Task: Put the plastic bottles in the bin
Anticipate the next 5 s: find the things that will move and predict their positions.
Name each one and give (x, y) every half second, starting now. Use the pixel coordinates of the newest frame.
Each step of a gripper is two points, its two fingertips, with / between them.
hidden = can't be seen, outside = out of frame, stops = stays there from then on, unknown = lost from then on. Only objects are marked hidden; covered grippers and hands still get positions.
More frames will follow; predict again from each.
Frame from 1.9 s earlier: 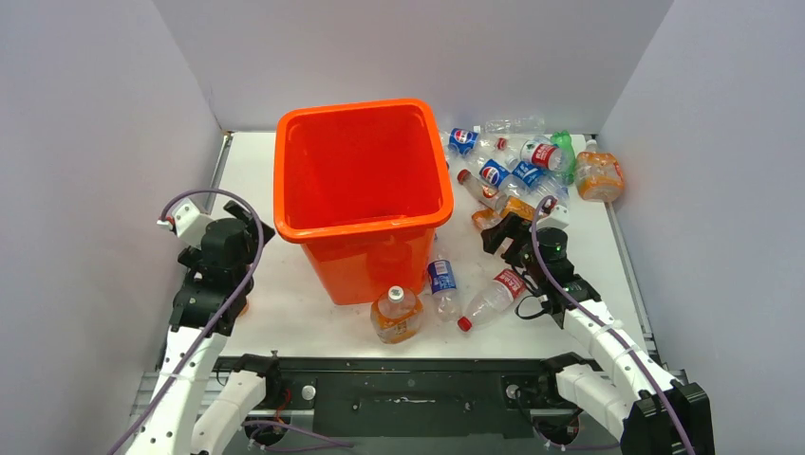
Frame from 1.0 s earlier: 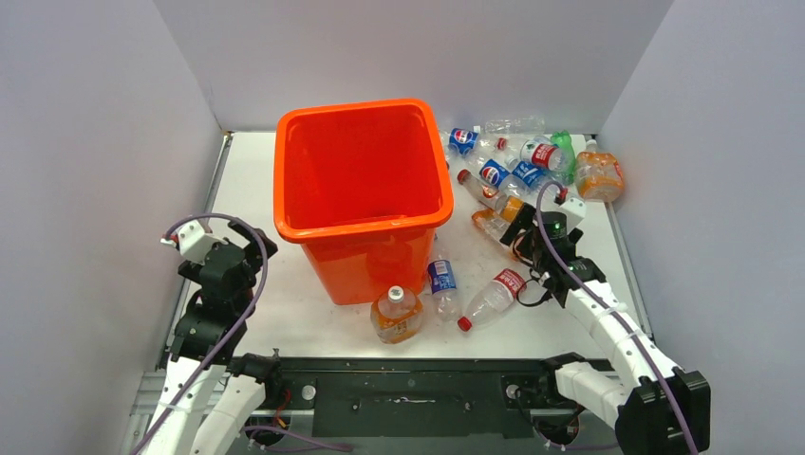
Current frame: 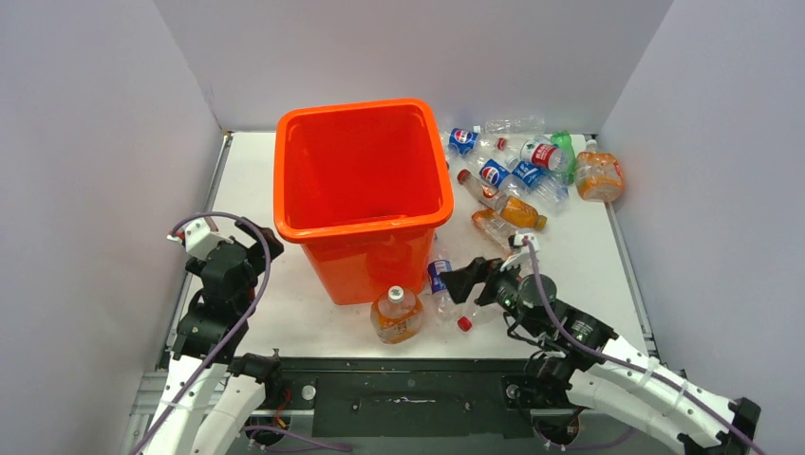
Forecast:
large orange-label bottle with white cap: (396, 315) (396, 315) (396, 315) (387, 327) (378, 338) (364, 307) (368, 183) (364, 167) (359, 156) (354, 145) (359, 172)
robot's left gripper: (236, 255)/(269, 230) (235, 255)/(268, 230) (234, 255)/(267, 230) (224, 260)/(256, 232) (153, 264)/(183, 230) (228, 177)/(263, 198) (299, 127)/(331, 176) (364, 143)/(386, 204) (396, 174)/(405, 199) (353, 147)/(374, 169) (332, 123)/(356, 132)
robot's right gripper: (440, 274)/(471, 268) (396, 318)/(433, 299) (386, 295)/(425, 279) (387, 291)/(398, 286) (371, 313)/(381, 301) (364, 276)/(370, 258) (398, 137)/(416, 130) (411, 130)/(430, 127) (407, 141)/(426, 135) (417, 178)/(468, 160) (496, 206)/(539, 203)

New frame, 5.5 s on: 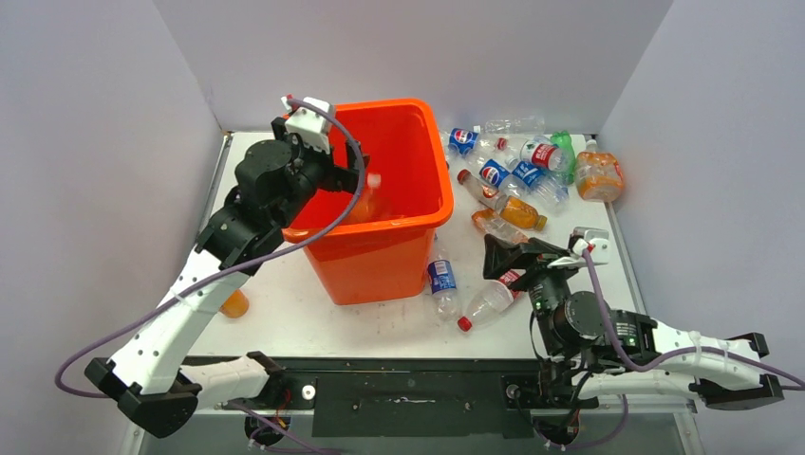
large orange-label bottle with white cap: (366, 205) (381, 224) (375, 224) (372, 225) (369, 225) (367, 225) (367, 225) (367, 225) (367, 225) hidden hidden
clear water bottle with red label and red cap: (494, 297) (494, 297) (494, 297) (494, 297) (492, 299) (495, 301) (502, 294) (521, 251) (525, 205) (513, 174) (509, 173)
robot's left gripper: (322, 141)/(367, 155) (256, 149)/(307, 158) (256, 147)/(307, 155) (231, 175)/(284, 180) (219, 187)/(270, 188) (229, 189)/(280, 193) (230, 189)/(282, 194) (281, 122)/(328, 140) (413, 195)/(421, 241) (458, 214)/(467, 262) (478, 225)/(484, 250)
robot's right gripper: (487, 234)/(529, 237) (486, 243)/(529, 248) (527, 206)/(562, 225) (501, 232)/(535, 246) (512, 256)/(542, 277) (501, 264)/(528, 288) (508, 271)/(519, 281) (549, 191)/(562, 201) (538, 146)/(547, 140) (542, 115)/(539, 105) (534, 118)/(529, 109)

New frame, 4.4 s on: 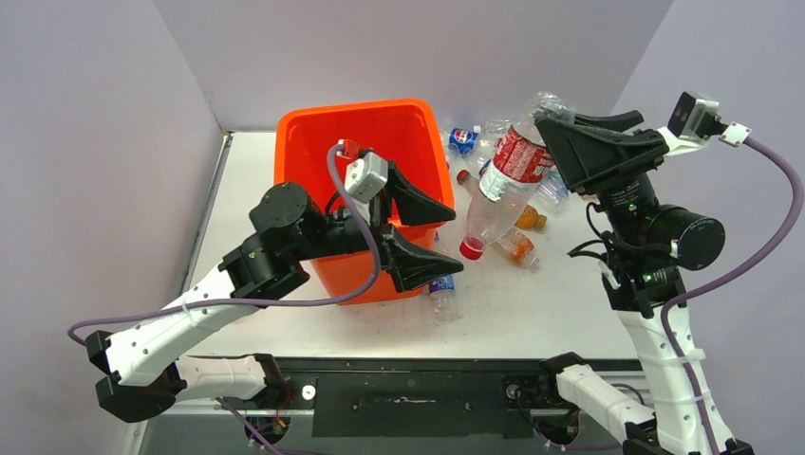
clear water bottle with red label and red cap: (513, 175) (509, 172) (507, 176) (442, 133) (458, 187) (439, 181) (453, 194) (461, 207) (464, 210) (506, 193) (512, 184)
robot's left gripper: (455, 214)/(463, 263) (477, 225)/(484, 252) (475, 232)/(478, 245) (409, 183)/(419, 199) (395, 191)/(401, 203) (362, 171)/(370, 181) (411, 169)/(414, 175) (405, 160)/(406, 166) (411, 159)/(410, 165) (381, 129)/(413, 165) (331, 86)/(369, 153)
robot's right gripper: (542, 116)/(539, 106) (536, 118)/(530, 108) (531, 130)/(527, 114) (529, 173)/(538, 148) (504, 184)/(523, 171) (532, 220)/(557, 193) (523, 195)/(538, 159) (465, 199)/(481, 179) (454, 225)/(459, 216) (484, 204)/(488, 194) (507, 197)/(515, 182)

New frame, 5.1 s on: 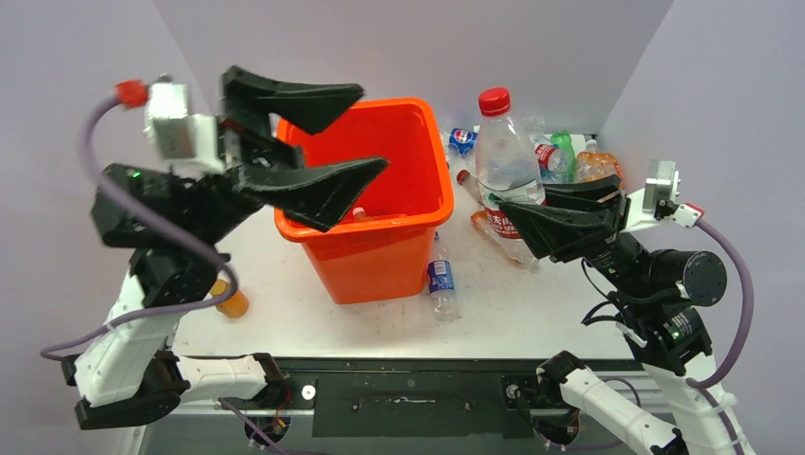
clear water bottle with red label and red cap: (509, 182) (493, 183) (483, 188) (478, 193) (458, 191) (344, 120) (369, 185) (362, 210) (374, 222) hidden hidden
Pepsi bottle with blue cap: (441, 279) (441, 279) (441, 279) (441, 279) (441, 279) (441, 279) (441, 279) (441, 279) (441, 279) (452, 271) (467, 260)
robot's left gripper: (373, 89)/(395, 153) (471, 136)/(481, 176) (455, 126)/(460, 164) (471, 134)/(475, 150) (446, 129)/(452, 146) (302, 66)/(321, 77) (347, 105)/(397, 126) (245, 152)/(301, 168) (237, 185)/(290, 199) (246, 190)/(298, 204) (248, 190)/(299, 204)
robot's right gripper: (503, 198)/(510, 183) (488, 201)/(494, 185) (479, 210)/(483, 194) (474, 216)/(478, 200) (479, 227)/(492, 183) (521, 211)/(550, 184) (504, 209)/(542, 216) (491, 231)/(529, 238) (450, 279)/(481, 280) (435, 285)/(465, 287) (437, 286)/(460, 286)

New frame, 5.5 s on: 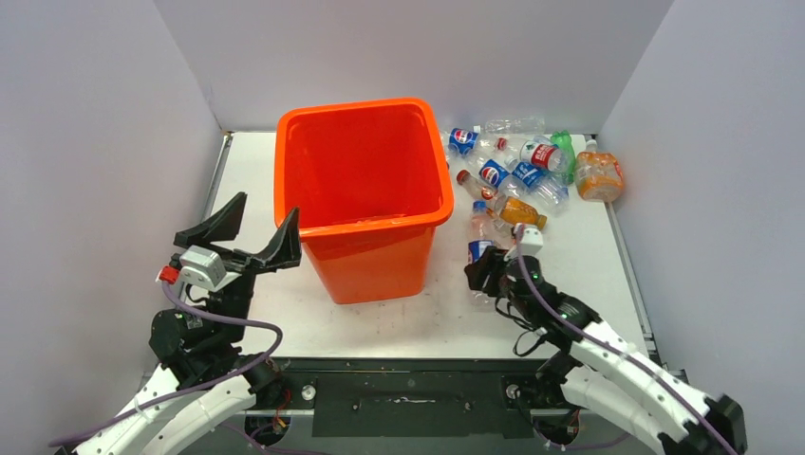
Pepsi bottle with blue cap: (482, 250) (513, 197) (490, 219) (488, 229) (480, 226) (475, 228) (472, 229) (469, 227) (452, 210) (421, 190) (401, 195)
robot's left gripper: (247, 191)/(298, 205) (273, 146)/(318, 172) (422, 126)/(433, 168) (457, 147)/(464, 193) (432, 138)/(435, 196) (468, 151)/(475, 194) (475, 163)/(478, 179) (476, 164)/(480, 185) (474, 170)/(477, 185) (329, 75)/(343, 88) (360, 47)/(375, 53)
robot's right gripper: (468, 269)/(487, 270) (493, 227)/(511, 219) (478, 252)/(486, 225) (475, 260)/(480, 230) (469, 258)/(474, 231) (465, 259)/(469, 233) (459, 264)/(465, 230) (457, 254)/(461, 232) (452, 264)/(460, 219) (493, 242)/(518, 201) (502, 217)/(542, 213)

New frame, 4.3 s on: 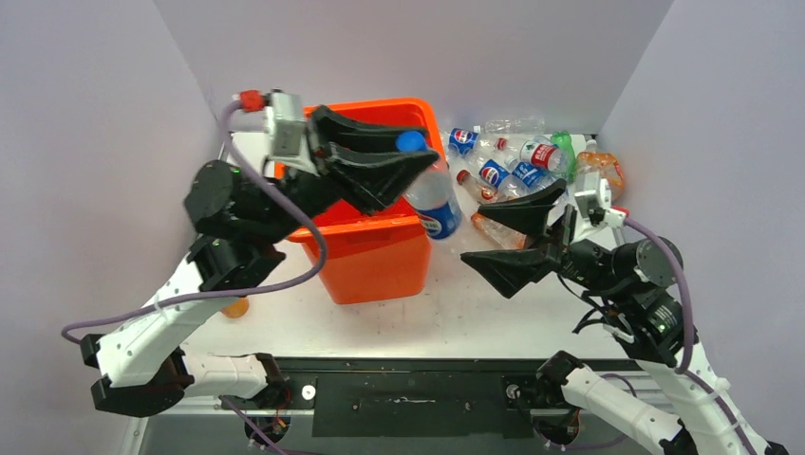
Pepsi bottle with blue cap: (429, 189) (409, 193) (389, 197) (379, 203) (370, 207) (370, 212) stops
slim orange-label bottle: (504, 238) (504, 238) (504, 238) (504, 238) (504, 238) (504, 238) (502, 238) (480, 242) (468, 248) stops
robot's left gripper: (424, 131)/(432, 146) (302, 35)/(319, 42) (371, 73)/(414, 90) (221, 138)/(276, 153) (207, 202)/(259, 209) (212, 215)/(260, 219) (212, 218)/(259, 221) (213, 218)/(260, 221) (220, 216)/(267, 219) stops
robot's right gripper: (465, 252)/(480, 206) (494, 221)/(531, 204) (513, 216)/(554, 221) (507, 222)/(548, 231) (525, 239)/(554, 262) (531, 251)/(540, 282) (528, 254)/(531, 268) (535, 253)/(536, 255) (500, 238)/(519, 262) (476, 250)/(493, 277) (464, 228)/(479, 255)

